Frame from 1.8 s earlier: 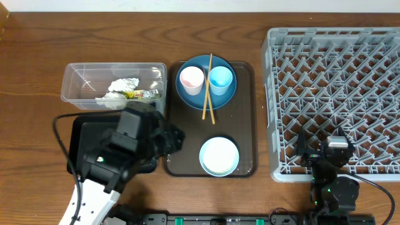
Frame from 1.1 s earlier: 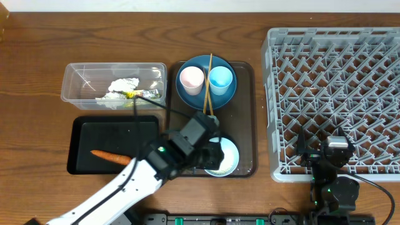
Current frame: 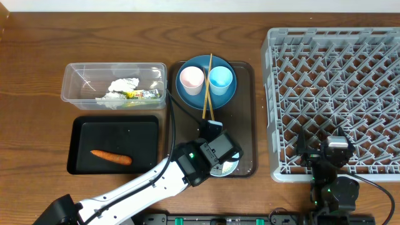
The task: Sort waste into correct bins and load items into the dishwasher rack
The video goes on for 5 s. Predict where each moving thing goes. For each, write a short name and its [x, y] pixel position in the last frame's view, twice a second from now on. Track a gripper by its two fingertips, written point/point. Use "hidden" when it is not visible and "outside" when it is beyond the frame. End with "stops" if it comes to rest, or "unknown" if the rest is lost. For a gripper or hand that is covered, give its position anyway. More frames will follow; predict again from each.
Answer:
light blue bowl: [219, 156] [219, 156] [219, 156] [219, 156] [219, 156] [219, 156] [213, 153] [203, 148] [195, 144] hidden [193, 142]
white rice: [219, 156] [219, 156] [219, 156] [219, 156] [219, 156] [219, 156] [213, 153] [203, 148] [195, 144] hidden [193, 144]
robot's left gripper: [201, 152]/[212, 154] [198, 146]/[213, 147] [198, 148]/[212, 149] [198, 149]/[209, 150] [196, 151]/[207, 152] [195, 153]/[203, 154] [193, 152]/[195, 153] [169, 142]/[176, 141] [168, 127]/[183, 125] [199, 147]/[213, 149] [210, 154]/[223, 156]

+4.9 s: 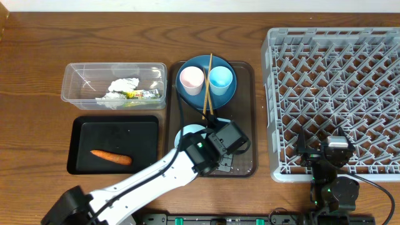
light blue bowl: [193, 142] [193, 142] [193, 142] [193, 142] [192, 142] [188, 142] [174, 138] [151, 131] [139, 127] stops
white rice: [193, 144] [193, 144] [193, 144] [193, 144] [193, 144] hidden hidden hidden [134, 130] [132, 132] [131, 134]
robot's left gripper: [210, 154]/[224, 156] [207, 150]/[220, 152] [208, 147]/[218, 149] [210, 146]/[215, 147] [211, 147]/[212, 147] [206, 146]/[207, 146] [191, 141]/[192, 141] [164, 128]/[165, 127] [149, 121]/[150, 121] [142, 118]/[142, 117] [137, 126]/[137, 125]

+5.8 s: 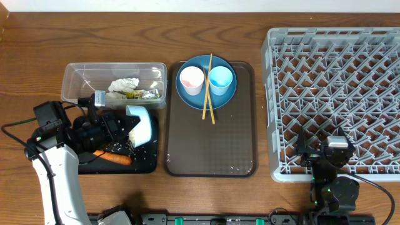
light blue bowl: [139, 126] [143, 122] [134, 117] [131, 120] [127, 123] [126, 125] [124, 126] [126, 129] [125, 128] stops
white rice: [131, 136] [133, 137] [127, 139] [126, 139] stops
robot's left gripper: [138, 121]/[138, 120] [140, 118]/[140, 117] [129, 112]/[129, 112] [119, 115]/[119, 115] [122, 118]/[122, 118] [123, 119]/[123, 119] [118, 122]/[118, 121] [120, 123]/[120, 123] [122, 125]/[122, 124] [118, 121]/[118, 120] [121, 121]/[120, 121]

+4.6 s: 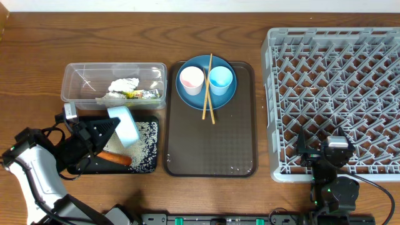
light blue bowl: [124, 126] [124, 125] [124, 124] [135, 126] [152, 129] [168, 134] [182, 143] [193, 147] [199, 146] [198, 148] [198, 149]
robot's left gripper: [119, 121]/[119, 121] [119, 119]/[119, 119] [117, 117]/[117, 117] [119, 120]/[119, 120] [145, 125]/[145, 124] [182, 131]/[183, 131] [201, 145]/[202, 144] [210, 146]/[211, 146] [210, 147]/[213, 147] [193, 128]/[202, 126] [131, 125]/[154, 108]

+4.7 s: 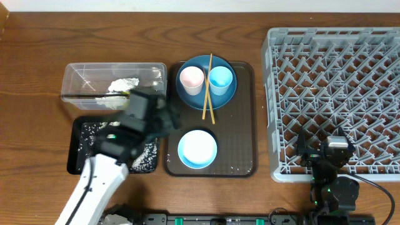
robot's left gripper: [155, 123]/[174, 114] [130, 126]/[154, 108] stops
robot's right gripper: [301, 127]/[337, 128] [301, 127]/[337, 128] [301, 127]/[337, 128] [299, 126]/[332, 129] [309, 125]/[342, 128] [304, 100]/[338, 108] [265, 95]/[279, 100] [201, 105]/[213, 104] [201, 109]/[213, 108] [195, 117]/[207, 115] [199, 116]/[210, 115]

